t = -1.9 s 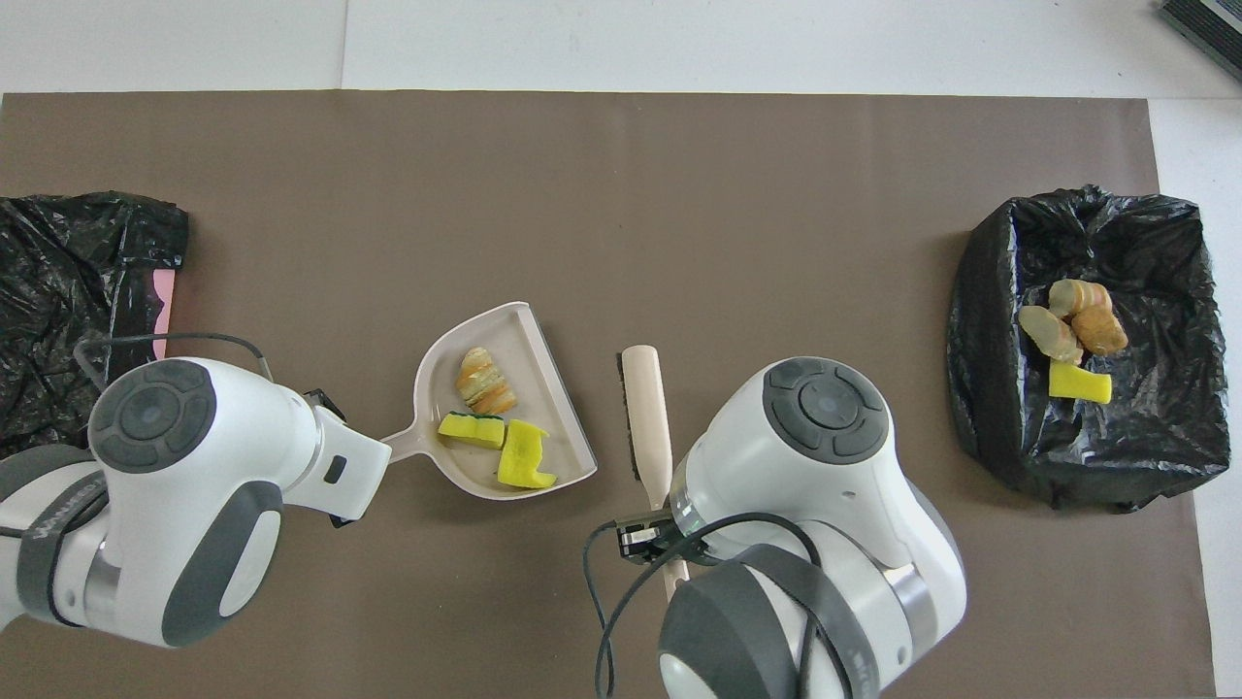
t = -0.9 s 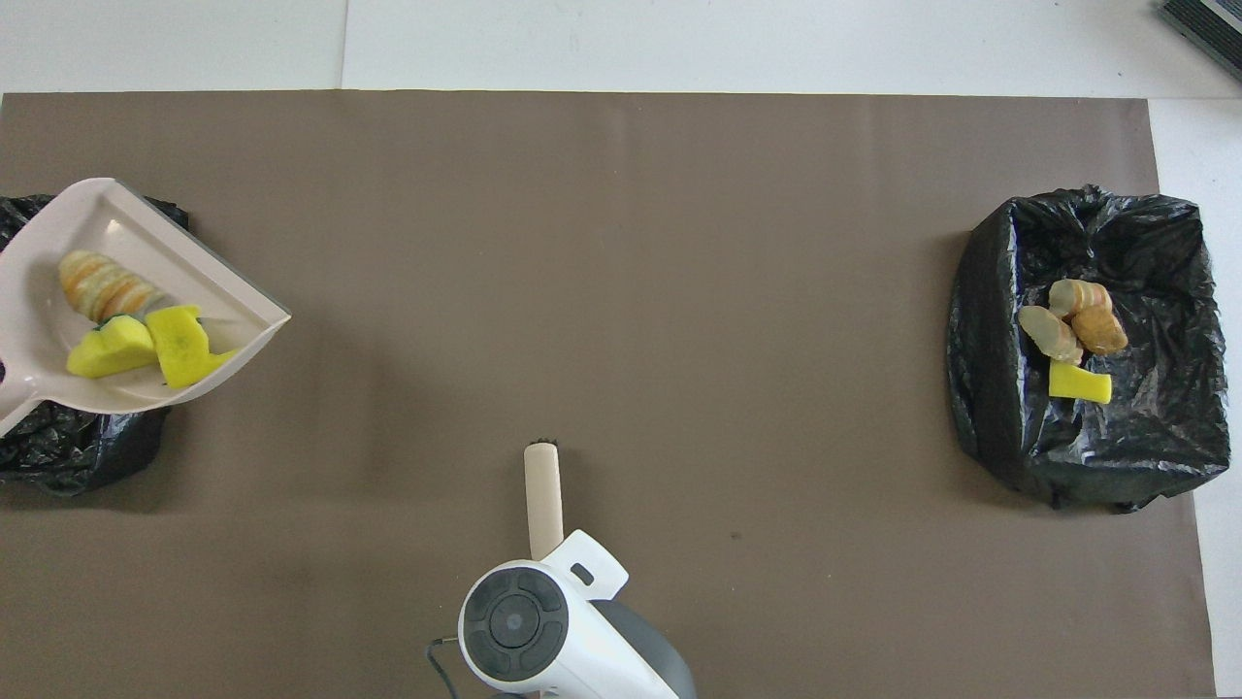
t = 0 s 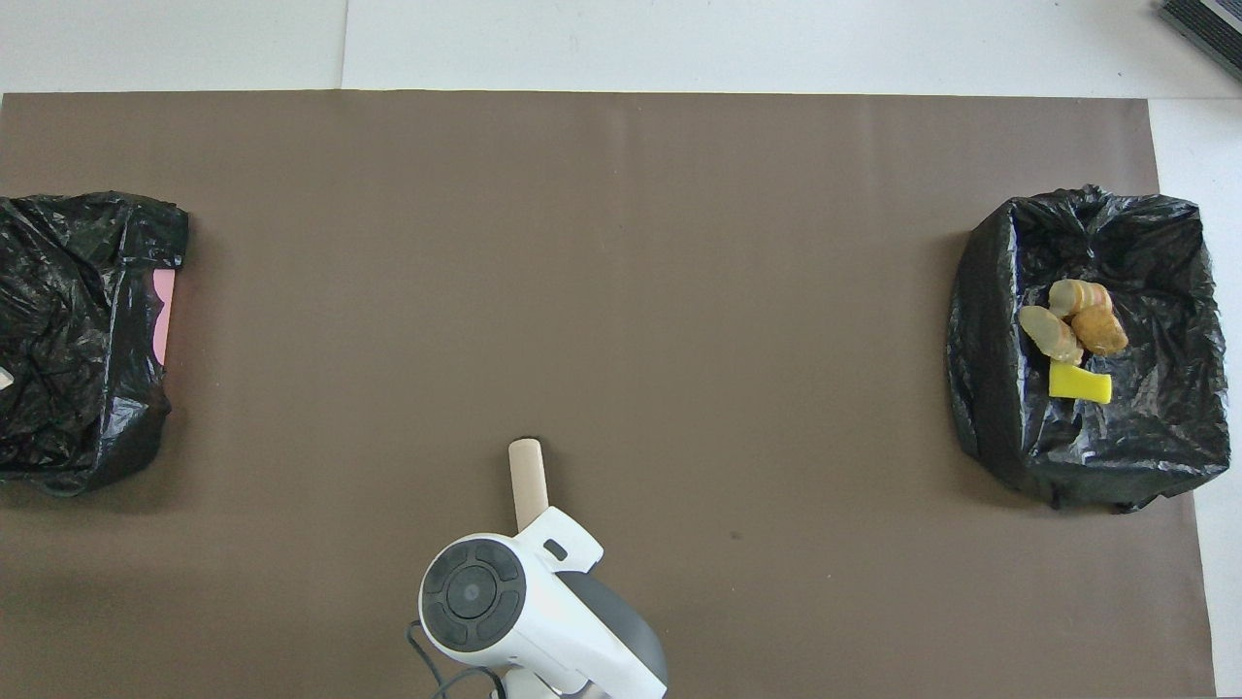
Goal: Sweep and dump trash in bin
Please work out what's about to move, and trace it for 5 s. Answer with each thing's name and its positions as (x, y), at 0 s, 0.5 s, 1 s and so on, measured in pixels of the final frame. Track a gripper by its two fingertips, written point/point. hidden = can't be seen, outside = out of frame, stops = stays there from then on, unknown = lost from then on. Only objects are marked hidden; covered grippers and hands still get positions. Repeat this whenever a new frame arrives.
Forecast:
beige dustpan: (0, 375) (0, 384) (0, 396) hidden hidden (24, 291) (138, 227) (302, 190) (495, 207) (605, 249) (623, 274)
small yellow sponge piece: hidden hidden (0, 346) (14, 330) (17, 315) hidden (18, 315) hidden (18, 315) stops
robot's left gripper: outside outside outside outside outside outside outside (288, 309)/(254, 306) (494, 312)/(466, 312) (611, 359)/(586, 356) (621, 378)/(596, 376)
robot's right gripper: (573, 613)/(508, 620) (632, 556)/(544, 566) (755, 462)/(658, 488) (926, 367)/(826, 384) (1053, 333)/(944, 346) (1153, 317)/(1041, 323) (1181, 323)/(1060, 330) (1207, 340)/(1087, 340) outside/(1132, 339) stops

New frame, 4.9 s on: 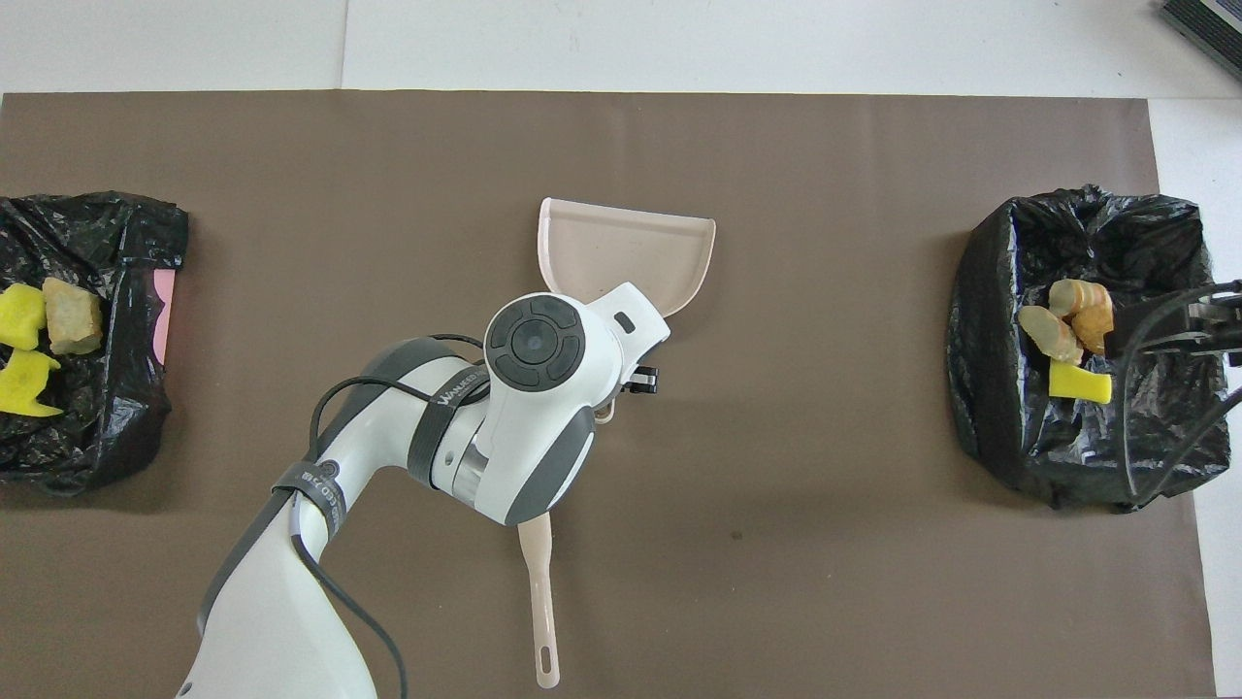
robot's left gripper: (620, 379)/(596, 377) (621, 357)/(564, 363) (504, 307)/(426, 325) (303, 293)/(215, 313) (102, 341)/outside outside outside (4, 375)/outside (39, 362)/outside (35, 360)/outside (28, 360)/outside
robot's right gripper: (1240, 346)/(1123, 341) (1240, 346)/(1122, 341) (1240, 346)/(1122, 341) (1240, 346)/(1122, 341) (1240, 346)/(1122, 341) (1240, 346)/(1122, 341) (1240, 346)/(1122, 341) (1237, 345)/(1118, 342) (1237, 368)/(1118, 369) stops

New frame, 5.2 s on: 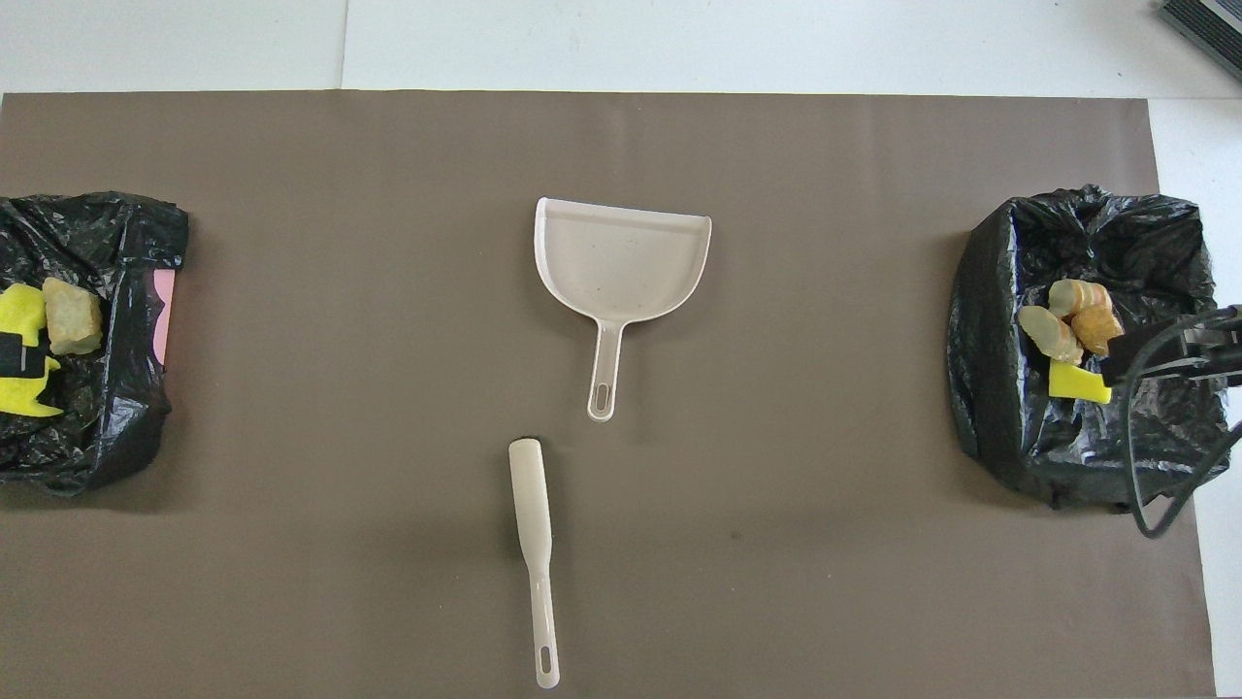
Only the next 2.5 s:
robot's left gripper: (27, 361)/outside outside outside outside outside (29, 353)/outside

